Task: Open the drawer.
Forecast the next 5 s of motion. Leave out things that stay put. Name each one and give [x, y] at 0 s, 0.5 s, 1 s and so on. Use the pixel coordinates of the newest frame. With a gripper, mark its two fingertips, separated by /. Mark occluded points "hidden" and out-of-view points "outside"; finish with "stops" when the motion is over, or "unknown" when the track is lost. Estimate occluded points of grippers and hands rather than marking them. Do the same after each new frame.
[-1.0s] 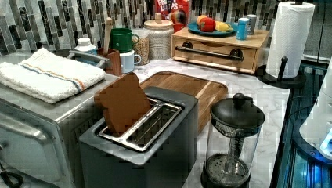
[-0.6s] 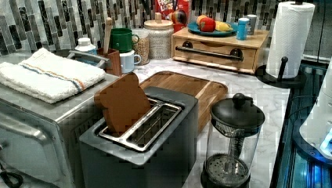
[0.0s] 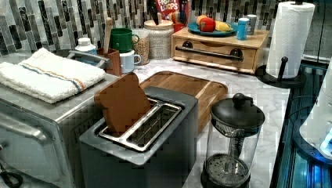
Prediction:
black robot gripper: [157, 25]/[178, 19] [171, 35]/[188, 28] [185, 36]/[199, 30] [192, 35]/[203, 29] [193, 36]/[202, 30] [192, 39]/[201, 32] [192, 47]/[201, 39] [197, 58]/[207, 50] [197, 61]/[207, 52] [196, 63]/[207, 54] [192, 63]/[207, 54]

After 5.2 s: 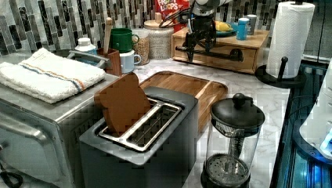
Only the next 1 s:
wooden drawer with black handle: [217, 50] [213, 56] [210, 59]
black robot gripper: [190, 63]/[207, 54] [181, 70]/[197, 61] [176, 74]/[191, 65]

